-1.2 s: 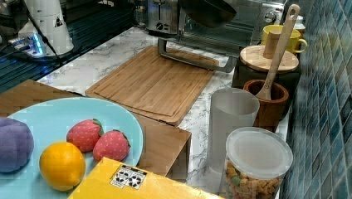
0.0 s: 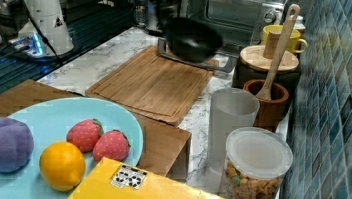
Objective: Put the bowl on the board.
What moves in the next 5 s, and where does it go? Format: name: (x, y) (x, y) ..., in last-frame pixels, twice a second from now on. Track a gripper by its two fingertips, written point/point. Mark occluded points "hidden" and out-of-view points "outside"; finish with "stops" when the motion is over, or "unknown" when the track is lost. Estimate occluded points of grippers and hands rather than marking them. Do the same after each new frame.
black bowl: (194, 40) (160, 60) (140, 73) (140, 75) (139, 77) stops
black robot gripper: (166, 36)/(169, 34) (133, 55)/(137, 53) (112, 67)/(118, 64) (109, 68)/(119, 65) (105, 69)/(120, 65) (102, 69)/(121, 65) (102, 68)/(121, 65) stops

